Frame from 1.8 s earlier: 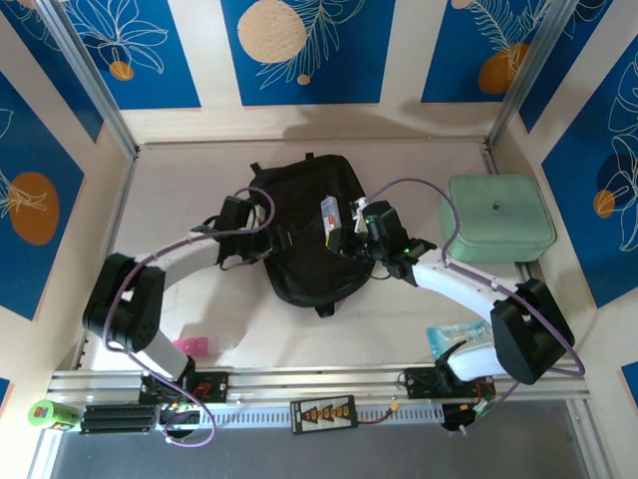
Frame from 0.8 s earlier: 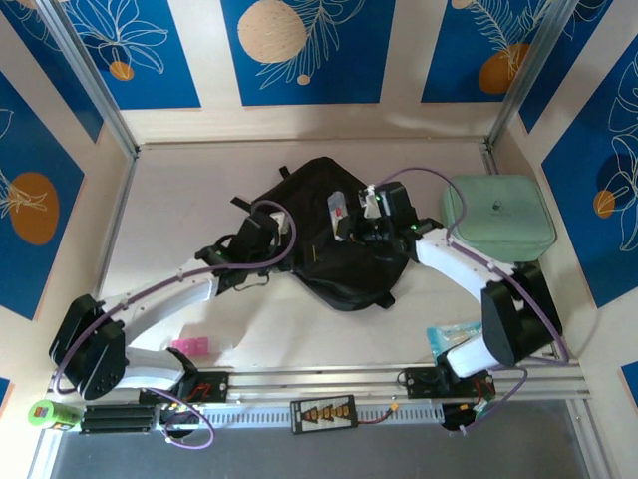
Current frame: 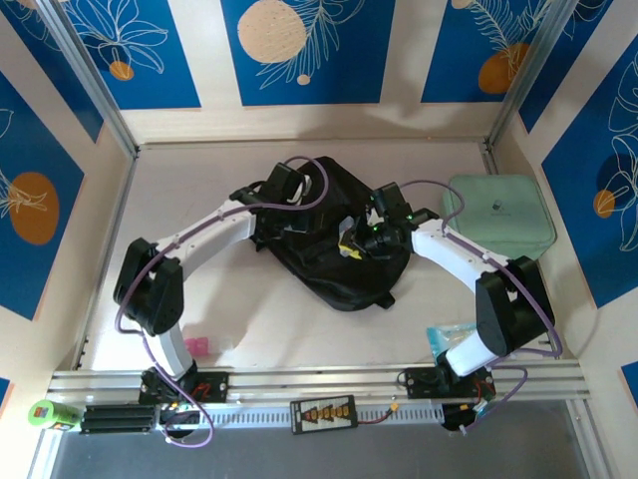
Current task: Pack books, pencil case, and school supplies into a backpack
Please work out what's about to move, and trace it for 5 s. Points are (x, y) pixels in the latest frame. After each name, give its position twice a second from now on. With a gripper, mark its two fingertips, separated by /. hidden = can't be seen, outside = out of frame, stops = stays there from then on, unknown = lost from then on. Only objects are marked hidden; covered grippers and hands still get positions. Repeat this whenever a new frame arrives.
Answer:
small light blue stationery box: (348, 236) (350, 236) (351, 236) (348, 237) (344, 237) (336, 231) (331, 228) (325, 226) (321, 224) stops
left gripper: (316, 221)/(313, 230) (335, 228)/(328, 234) (335, 229)/(332, 233) (331, 230)/(328, 233) (326, 229)/(323, 232) (323, 228)/(320, 231) (322, 225)/(319, 228) (323, 221)/(320, 224) (327, 216)/(324, 220) stops
right gripper: (340, 246)/(347, 234) (344, 248)/(350, 234) (345, 249)/(351, 235) (343, 249)/(349, 236) (341, 250)/(347, 236) (332, 239)/(339, 225) (334, 235)/(340, 222) (332, 233)/(339, 221) (331, 231)/(337, 219) (336, 236)/(342, 225) (335, 238)/(340, 228)

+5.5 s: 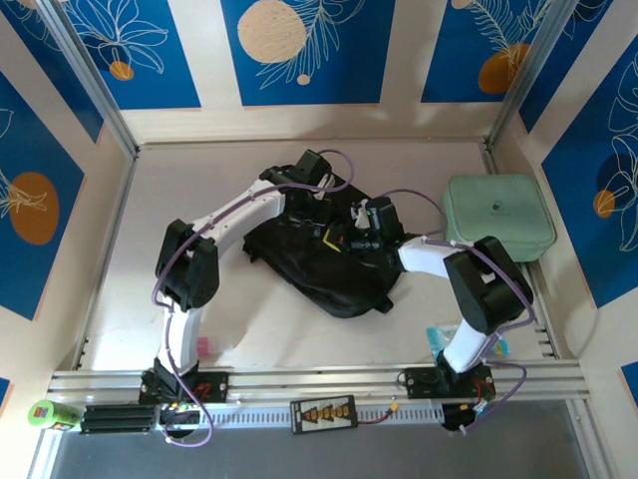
left gripper: (329, 214)/(326, 218) (323, 209)/(321, 213) (311, 209)/(308, 215) (263, 217)/(260, 224) (253, 219)/(249, 228) (242, 220)/(239, 232) (237, 222)/(233, 235) (242, 228)/(238, 240) (260, 237)/(257, 247) (281, 239)/(279, 247) (282, 240)/(280, 248)
right gripper: (324, 241)/(329, 231) (319, 232)/(324, 222) (331, 231)/(334, 221) (312, 232)/(310, 223) (304, 244)/(306, 237) (297, 256)/(302, 250) (293, 264)/(300, 261) (294, 264)/(298, 262) (295, 257)/(299, 255) (300, 251)/(304, 249) (312, 242)/(316, 240)

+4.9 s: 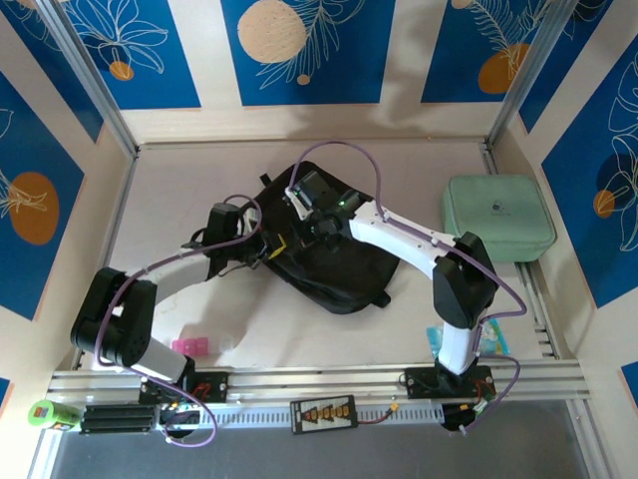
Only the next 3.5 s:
black backpack: (320, 237) (322, 236) (328, 231) (328, 215) stops
left gripper: (282, 239)/(280, 247) (280, 243)/(279, 249) (282, 234)/(281, 241) (290, 177)/(288, 184) (211, 191)/(239, 194) (153, 257)/(207, 241) (166, 244)/(219, 245) (171, 239)/(224, 238)
right gripper: (304, 247)/(308, 245) (345, 221)/(349, 218) (351, 215)/(355, 212) (354, 208)/(358, 204) (375, 200)/(406, 195) (408, 237)/(460, 229) (410, 231)/(463, 229) (398, 235)/(449, 232)

